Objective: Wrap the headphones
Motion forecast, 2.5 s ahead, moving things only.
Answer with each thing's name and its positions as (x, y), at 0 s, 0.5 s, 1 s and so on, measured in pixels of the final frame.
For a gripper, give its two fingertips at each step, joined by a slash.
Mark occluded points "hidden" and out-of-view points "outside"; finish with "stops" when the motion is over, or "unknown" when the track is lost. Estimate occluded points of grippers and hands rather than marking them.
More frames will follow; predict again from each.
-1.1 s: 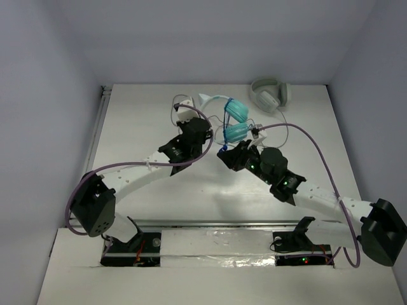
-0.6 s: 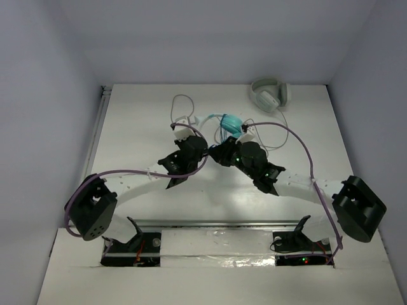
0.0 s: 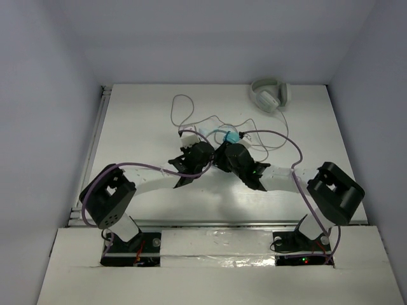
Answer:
teal cat-ear headphones with blue cable: (221, 147) (223, 149) (225, 157) (225, 162) (223, 166) (223, 166)
robot's left gripper: (201, 152)/(204, 151) (202, 153)/(205, 152) (201, 158)/(204, 157) (201, 164)/(204, 163) (191, 164)/(209, 160) (166, 135)/(189, 131)
robot's right gripper: (209, 154)/(215, 158) (209, 156)/(218, 160) (214, 146)/(221, 152) (239, 141)/(239, 141) (257, 144)/(269, 148) (292, 138)/(307, 144)

